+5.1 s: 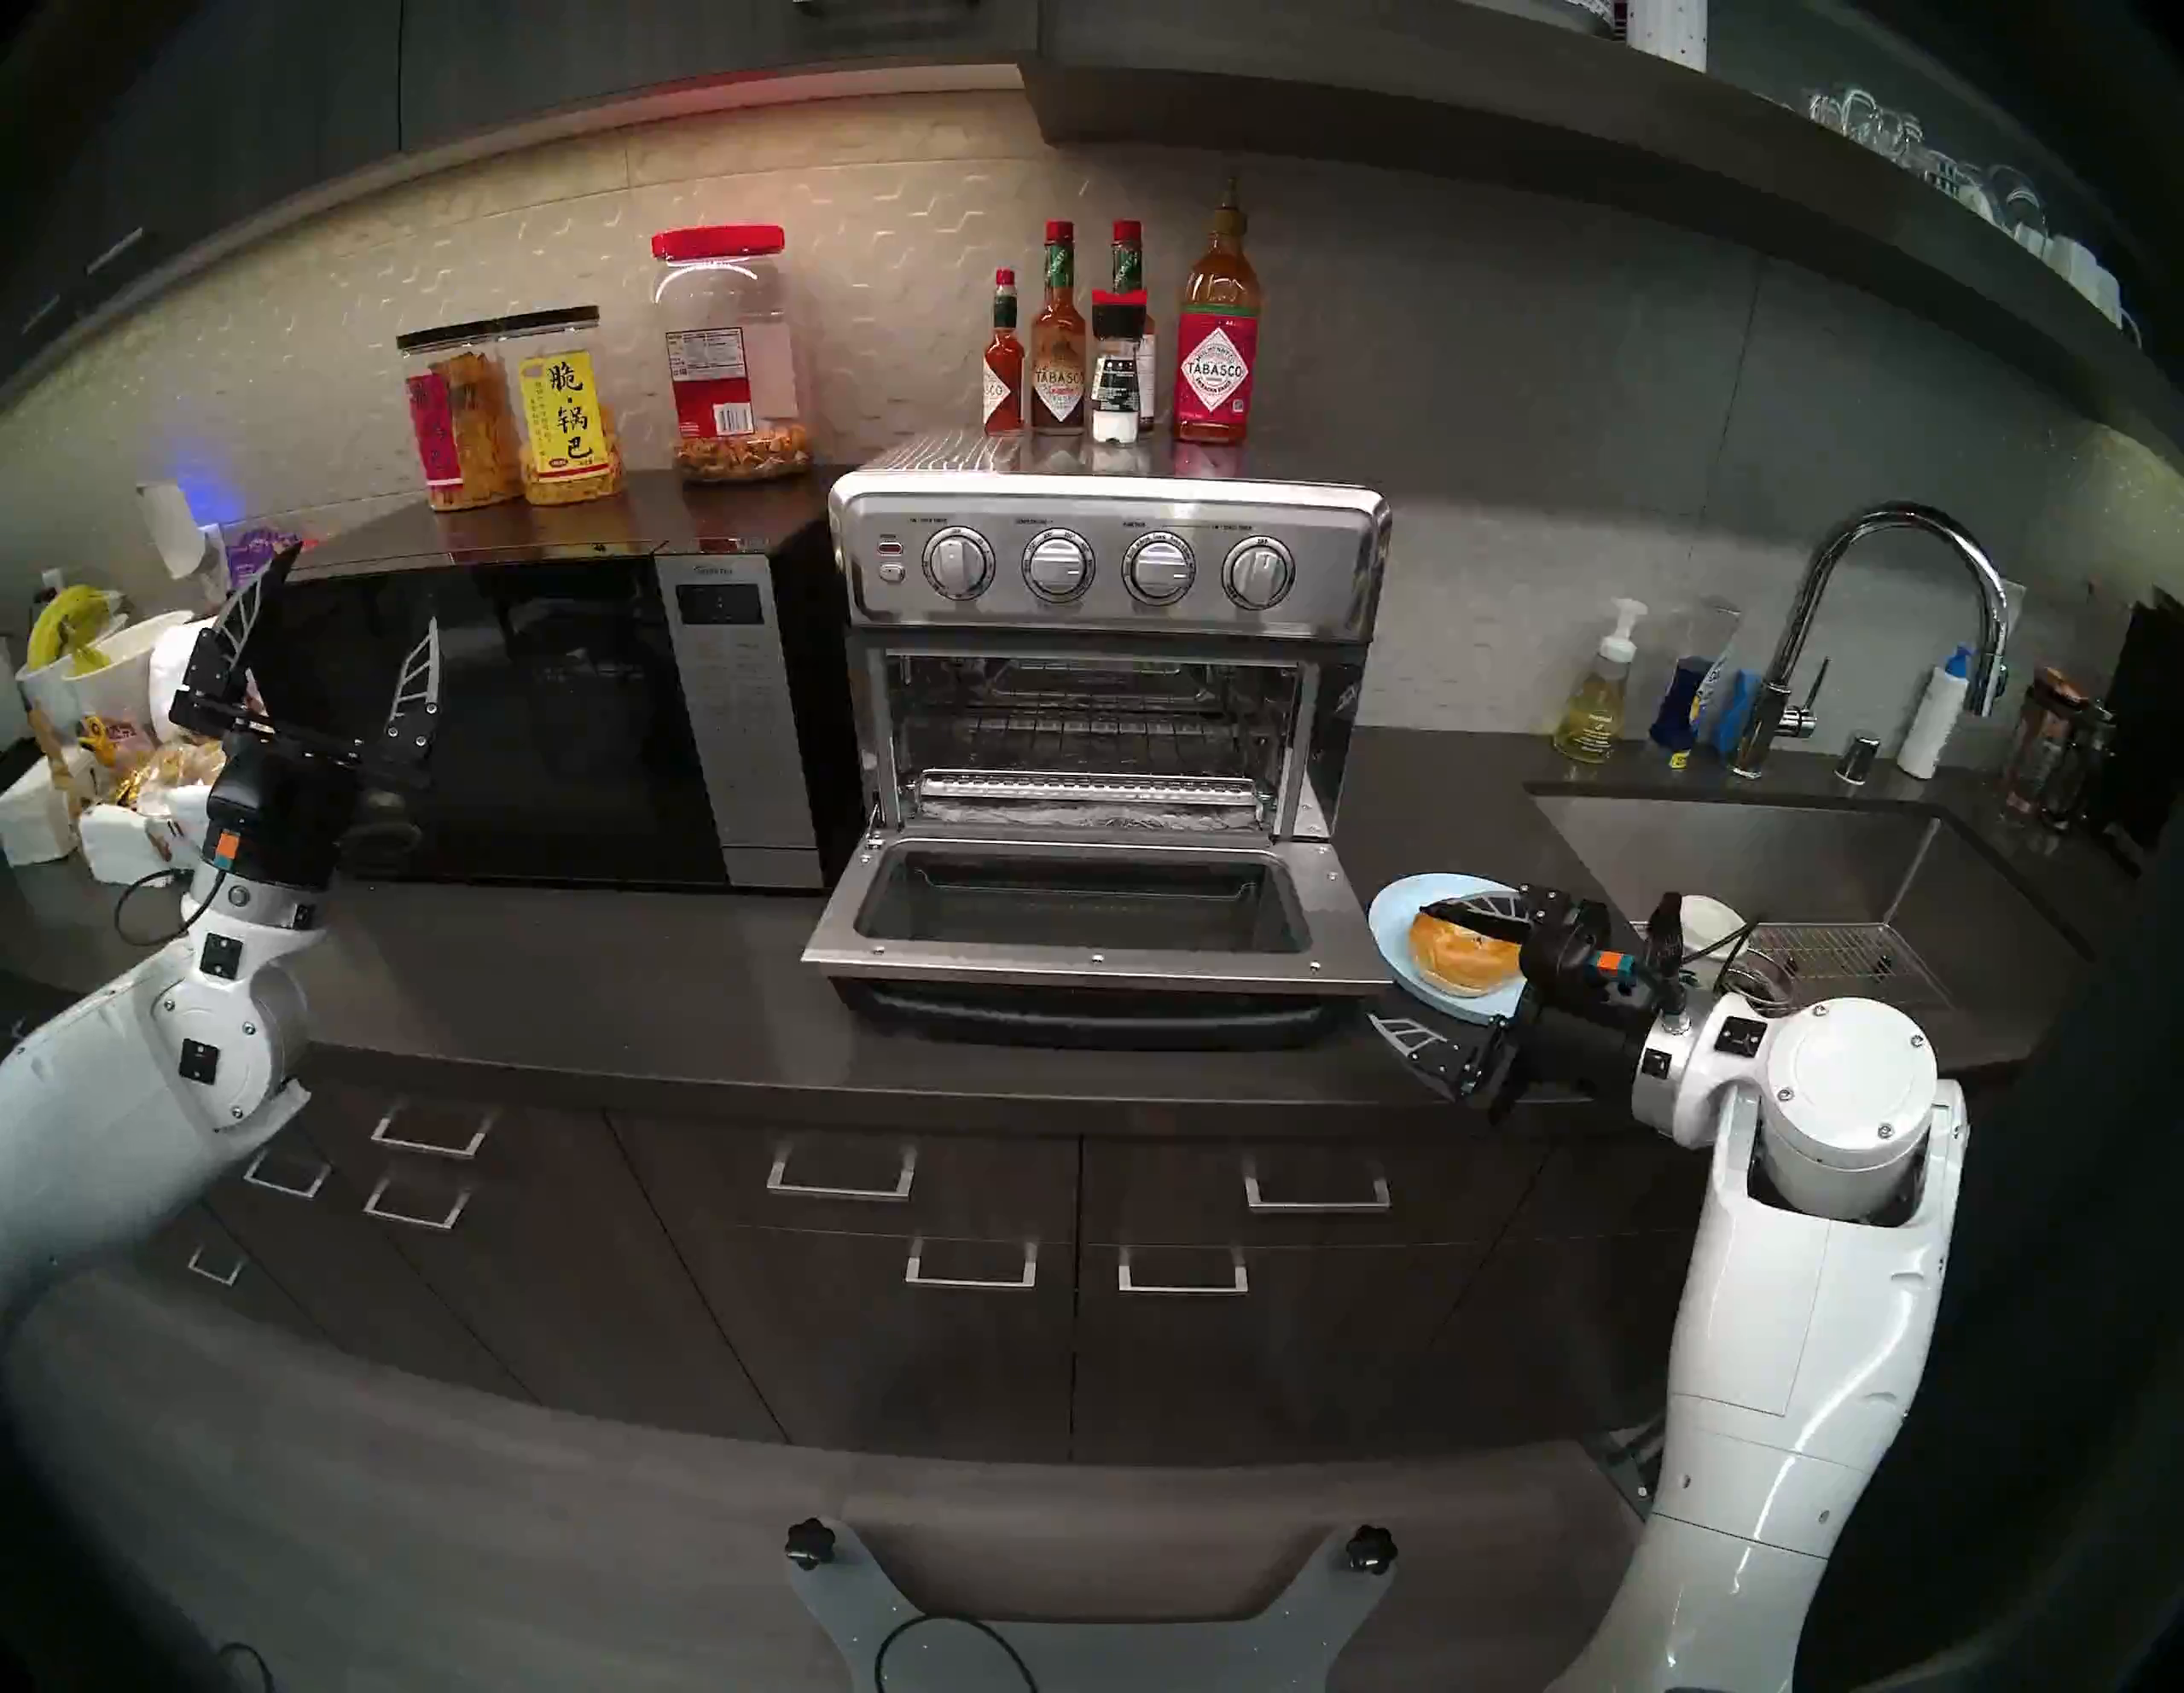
robot's left gripper: (289, 546)/(416, 589) (317, 552)/(445, 602) (333, 569)/(461, 616) (363, 608)/(488, 656) (374, 619)/(496, 665) (379, 621)/(499, 665) (383, 620)/(501, 664) stops
robot's right gripper: (1429, 913)/(1367, 1004) (1430, 913)/(1367, 1002) (1430, 912)/(1367, 1002) (1430, 912)/(1367, 1001) (1431, 911)/(1368, 1001) (1454, 888)/(1389, 980) (1501, 878)/(1438, 971) (1532, 886)/(1476, 975) (1549, 865)/(1500, 957) (1565, 870)/(1530, 968) (1577, 844)/(1552, 949)

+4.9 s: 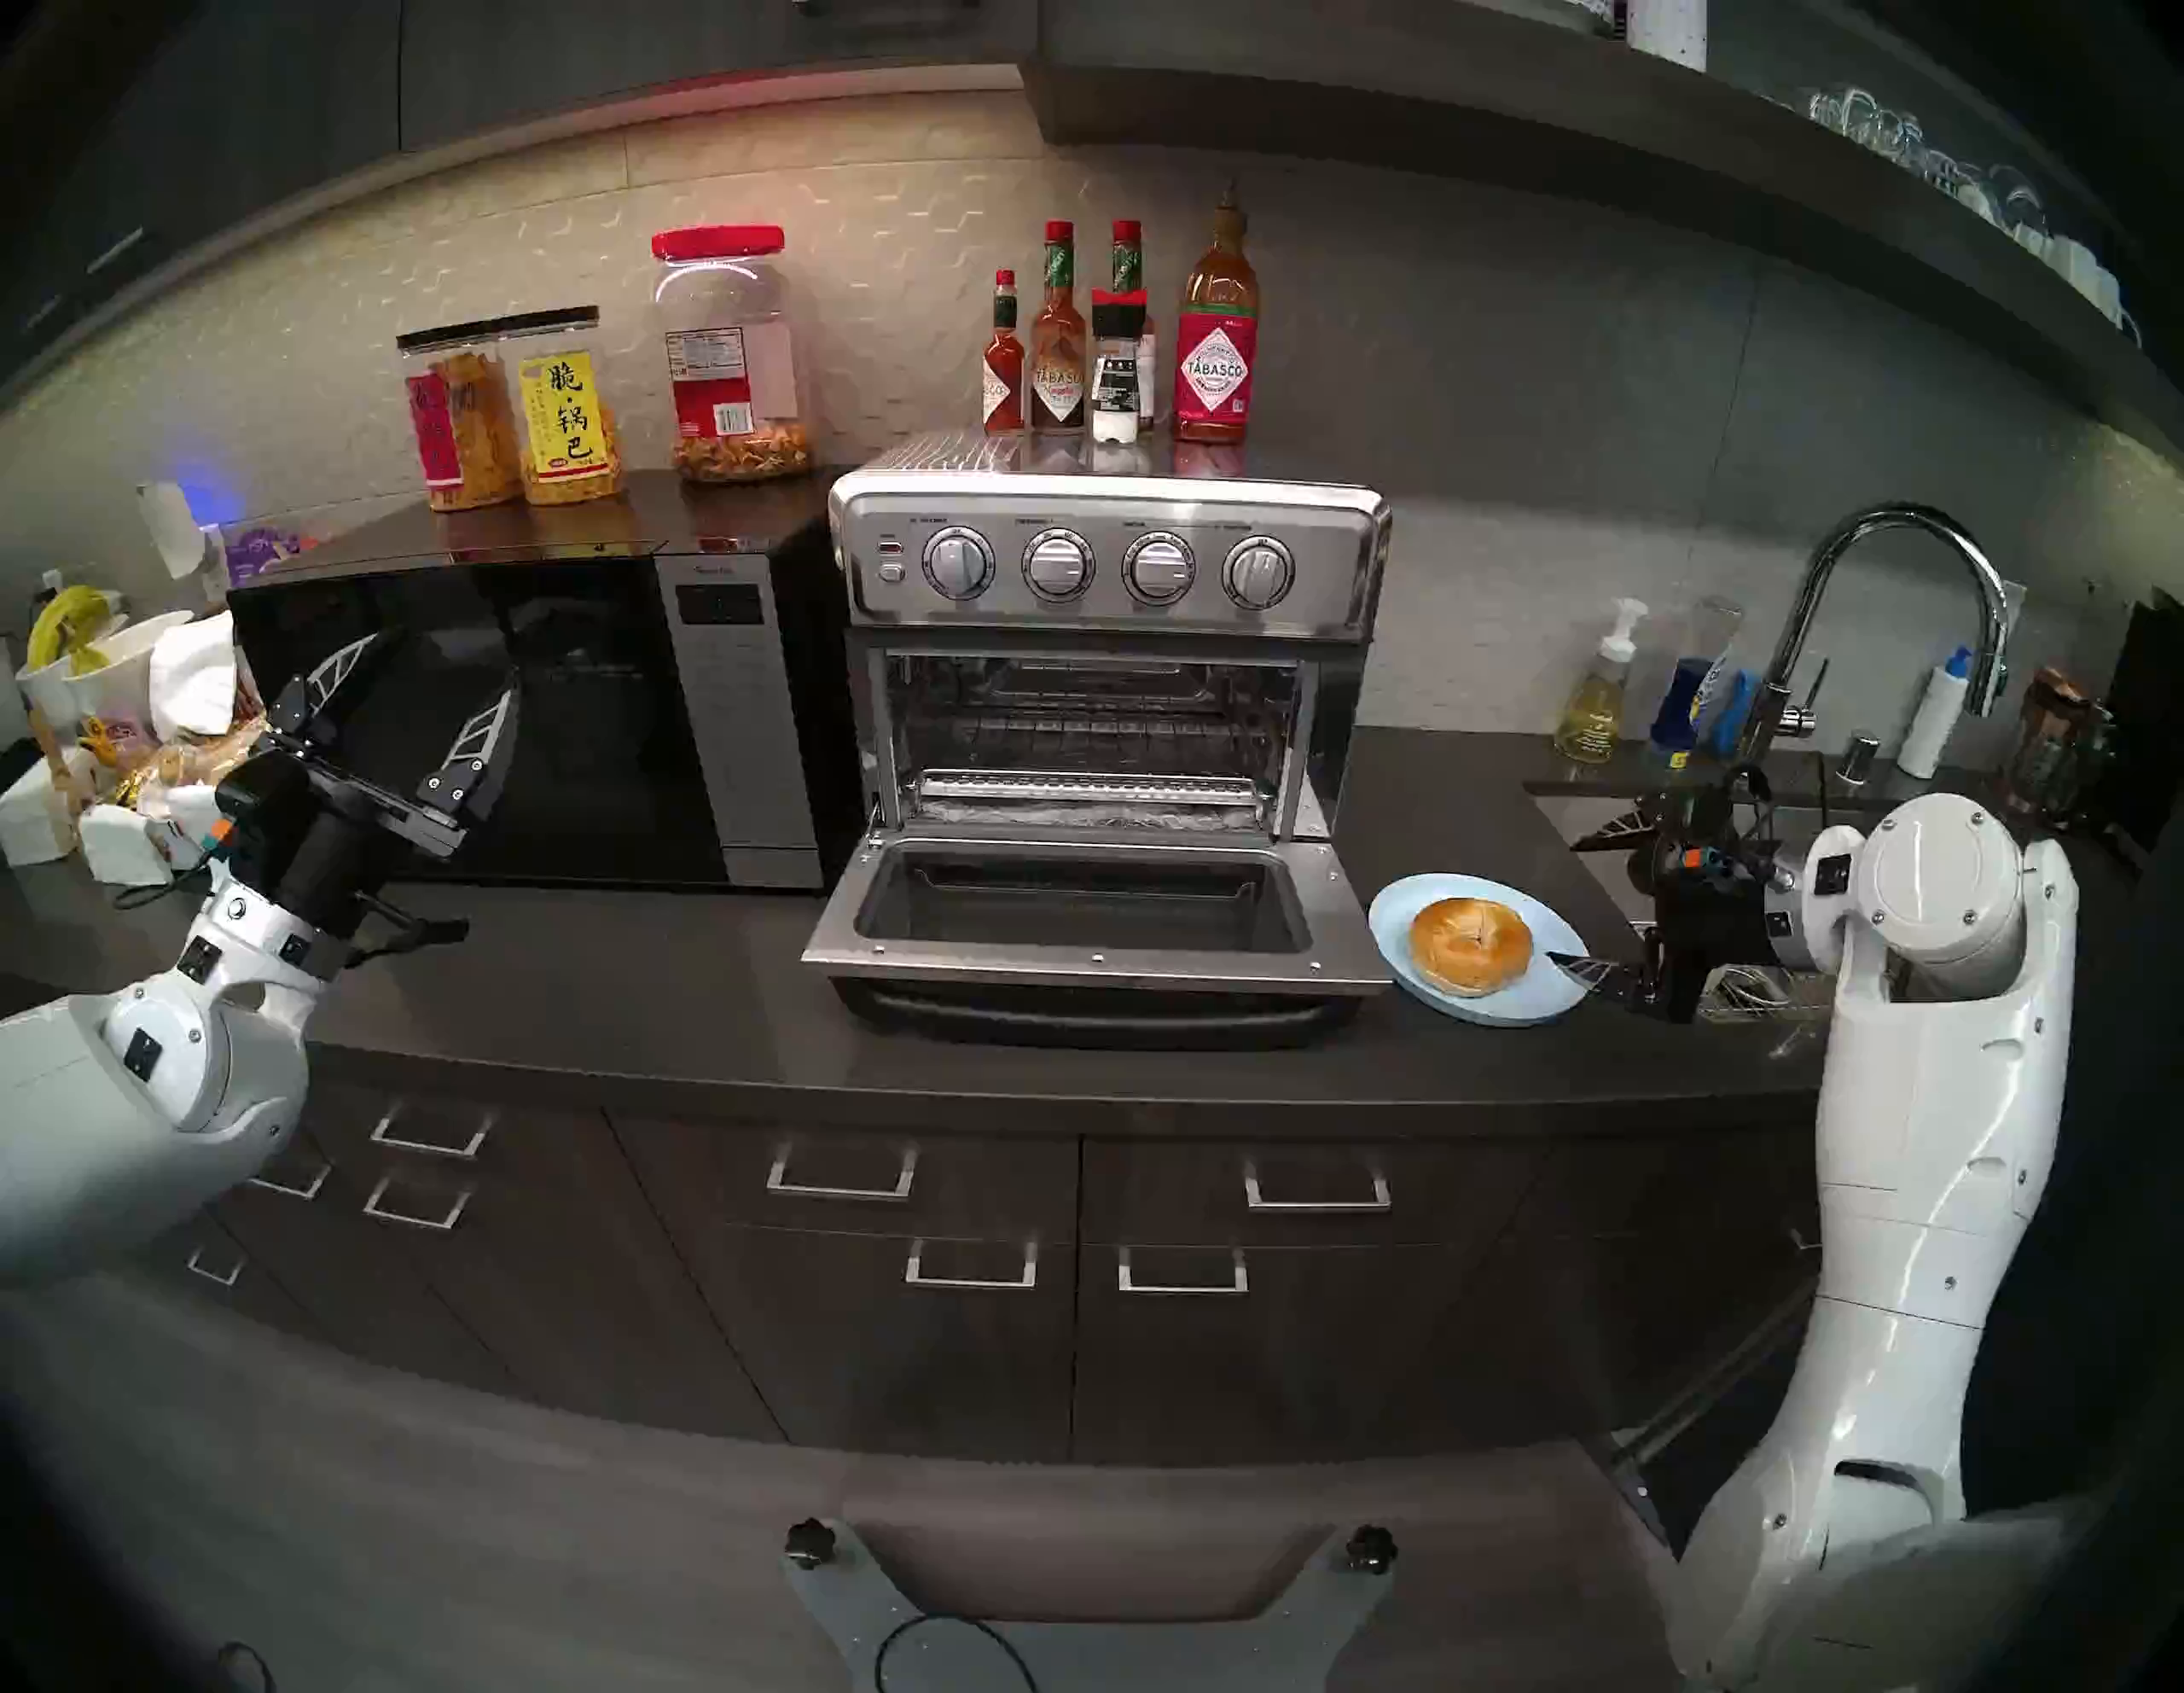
robot's left gripper: (397, 622)/(504, 667) (400, 623)/(504, 669) (402, 623)/(503, 672) (405, 625)/(502, 675) (404, 621)/(498, 673) (390, 619)/(480, 671) (365, 608)/(452, 661) (343, 604)/(424, 658) (323, 604)/(391, 658) (289, 624)/(331, 679) (277, 657)/(306, 703)
robot's right gripper: (1582, 851)/(1555, 954) (1566, 821)/(1546, 930) (1535, 861)/(1523, 972) (1499, 910)/(1498, 1022) (1521, 911)/(1526, 1024) (1498, 980)/(1509, 1089) (1532, 923)/(1540, 1033) (1527, 893)/(1534, 1003) (1514, 909)/(1526, 1015) (1469, 957)/(1488, 1058) (1478, 967)/(1499, 1064)

